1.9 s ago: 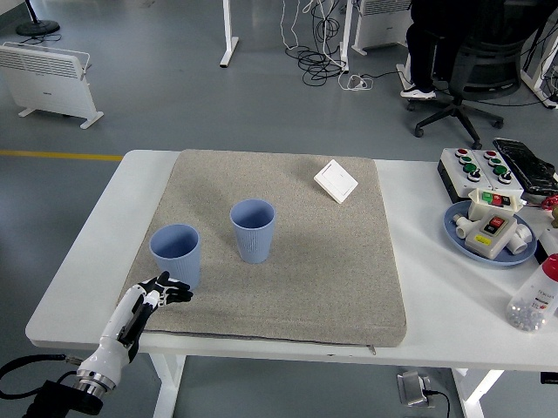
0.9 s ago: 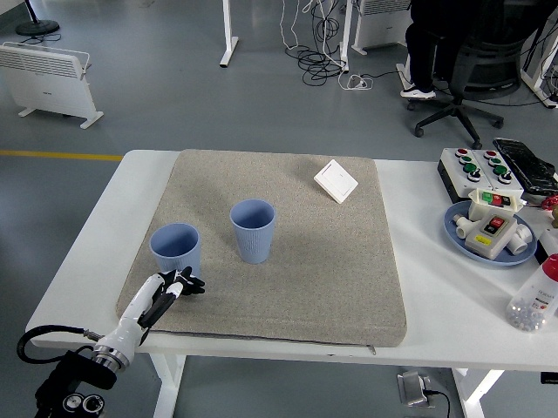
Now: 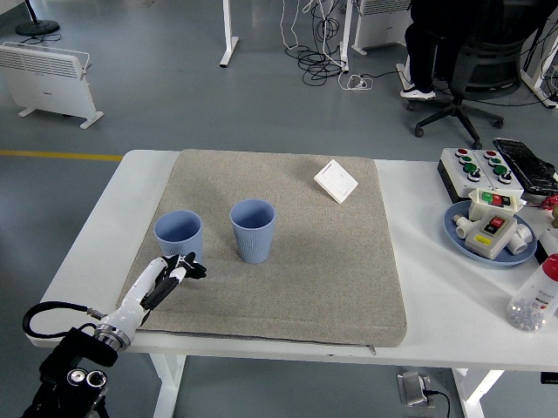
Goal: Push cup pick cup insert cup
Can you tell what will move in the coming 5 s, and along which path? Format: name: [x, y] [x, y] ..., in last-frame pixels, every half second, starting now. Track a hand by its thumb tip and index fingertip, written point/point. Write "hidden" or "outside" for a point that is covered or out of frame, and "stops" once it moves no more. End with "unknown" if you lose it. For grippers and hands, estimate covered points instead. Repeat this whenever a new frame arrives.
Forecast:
blue ribbed plastic cup: [180, 242] [182, 234] [184, 226] [183, 220] [183, 215] [182, 212] stops
white and black five-fingered robot hand: [193, 253]/[206, 269] [196, 244]/[208, 259] [203, 234]/[214, 250] [205, 229]/[214, 245] [207, 224]/[215, 240] [206, 219]/[214, 236] [204, 216]/[212, 232] [195, 216]/[204, 232] [173, 198]/[185, 213] [234, 187]/[229, 166] [273, 223]/[267, 177]

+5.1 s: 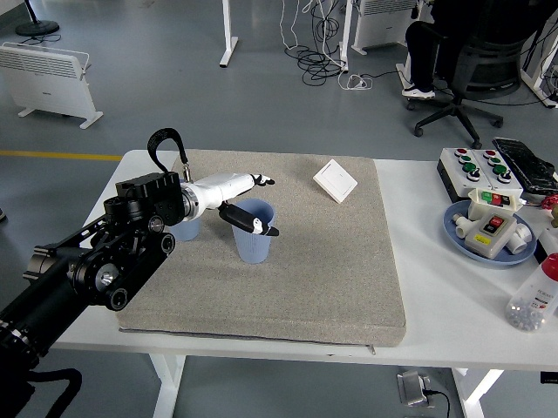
blue ribbed plastic cup: [253, 230] [252, 230] [250, 231] [248, 230] [245, 213] [196, 160] [178, 159] [174, 165] [173, 167] stops
white and black five-fingered robot hand: [278, 233]/[274, 182] [278, 239]/[276, 192] [265, 245]/[268, 206] [258, 242]/[267, 205] [254, 226]/[264, 187] [208, 170]/[212, 128] [190, 168]/[192, 127] [186, 173]/[188, 133] [185, 176]/[186, 136] stops

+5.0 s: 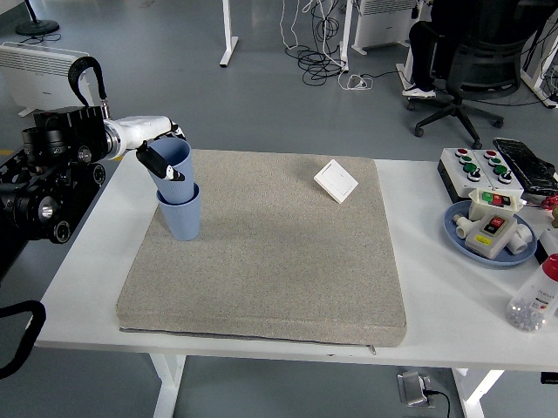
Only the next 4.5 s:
blue ribbed plastic cup: [171, 170] [179, 201] stops
white and black five-fingered robot hand: [184, 179]/[185, 138] [195, 179]/[187, 124] [197, 136]/[172, 82] [123, 100]/[131, 90] [59, 143]/[92, 142] [30, 204]/[71, 194] [44, 206]/[83, 199] [51, 214]/[89, 208] [57, 217]/[94, 211] [62, 218]/[99, 212]

